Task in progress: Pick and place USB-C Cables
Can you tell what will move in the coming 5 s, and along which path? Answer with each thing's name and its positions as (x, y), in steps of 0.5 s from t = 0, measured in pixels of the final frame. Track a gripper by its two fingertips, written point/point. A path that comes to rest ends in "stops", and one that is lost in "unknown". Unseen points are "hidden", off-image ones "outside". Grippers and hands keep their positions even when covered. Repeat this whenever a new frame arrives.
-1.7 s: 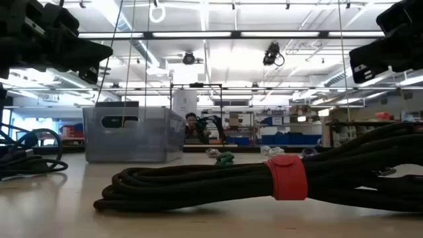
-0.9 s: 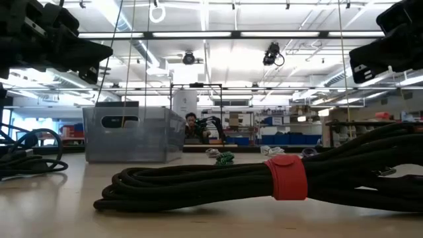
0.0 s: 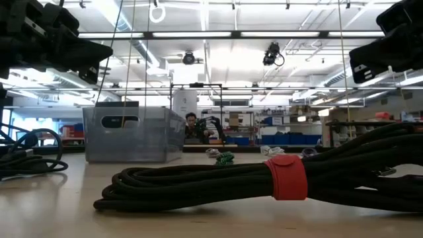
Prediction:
robot's left gripper: (114, 54)/(113, 53) (114, 54)/(113, 53) (114, 54)/(113, 53) (114, 47)/(113, 45) (119, 43)/(118, 41) (124, 52)/(124, 50) (136, 19)/(136, 12) (118, 35)/(118, 21) (85, 70)/(89, 57) (11, 115)/(21, 106) (34, 124)/(41, 116)
robot's right gripper: (350, 56)/(349, 57) (350, 56)/(349, 57) (350, 56)/(349, 57) (350, 56)/(349, 57) (345, 36)/(344, 37) outside outside outside outside stops

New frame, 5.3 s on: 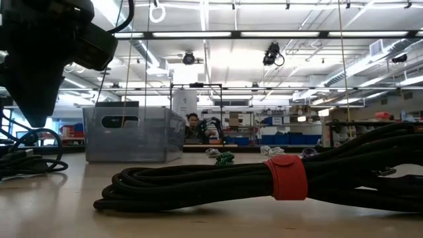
black coiled cable: (28, 157) (28, 157) (28, 159) (37, 157) (84, 111) (127, 23) (148, 24) (160, 49) (160, 85) (158, 121) (151, 140)
robot's left gripper: (38, 126)/(46, 115) (35, 138)/(38, 130) (30, 147)/(33, 141) (31, 143)/(31, 143) (81, 94)/(82, 94) (123, 13)/(123, 12) (151, 20)/(151, 20) (164, 38)/(164, 38) (162, 77)/(162, 77) (156, 110)/(156, 110) (156, 122)/(156, 122)

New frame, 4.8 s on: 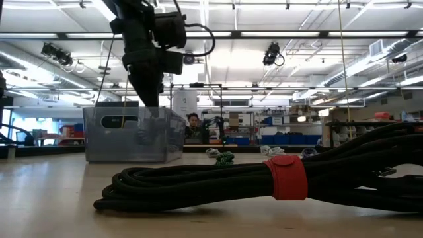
black coiled cable: (155, 134) (145, 149) stops
robot's left gripper: (157, 116)/(157, 116) (151, 129)/(151, 129) (154, 130)/(153, 128) (175, 102)/(176, 99) (195, 69)/(195, 66) stops
robot's right gripper: outside outside outside outside (329, 53)/(332, 58) (375, 96)/(382, 98) (371, 137)/(387, 137) (356, 146)/(373, 147) (349, 148)/(366, 148) (354, 161)/(370, 159) (354, 155)/(357, 155)

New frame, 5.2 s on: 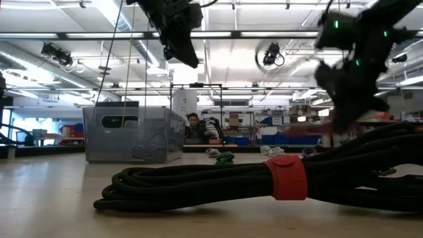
red bundled cable: (324, 130) (286, 19) hidden hidden hidden hidden hidden hidden (220, 31) (166, 49) (159, 60)
robot's left gripper: (197, 67)/(198, 64) (233, 27)/(234, 19) outside outside outside outside outside outside (218, 30)/(218, 28) (178, 38)/(177, 35) (179, 58)/(179, 55)
robot's right gripper: (333, 131)/(335, 132) (292, 23)/(292, 26) outside outside outside outside outside outside outside outside outside

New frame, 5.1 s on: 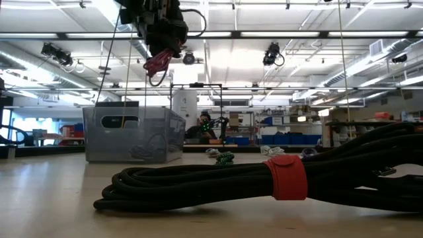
red bundled cable: (161, 61) (153, 75) (147, 109) (140, 123) (135, 132) (136, 134) (132, 144) stops
translucent gray plastic bin: (134, 134) (134, 134) (134, 134) (131, 134) (125, 135) stops
robot's left gripper: (179, 55)/(180, 53) (172, 70)/(173, 68) (169, 104)/(170, 102) (154, 114)/(155, 112) (157, 114)/(159, 109) (162, 113)/(166, 102) (171, 88)/(174, 80) (185, 14)/(186, 5) outside outside outside
robot's right gripper: outside outside outside outside outside outside outside outside outside (239, 33)/(243, 58) (273, 91)/(281, 116)

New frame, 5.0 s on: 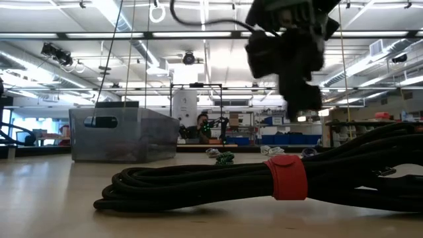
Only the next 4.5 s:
robot's right gripper: (281, 95)/(289, 119) (404, 101)/(414, 112) outside outside outside (413, 136)/(418, 137) outside outside outside outside

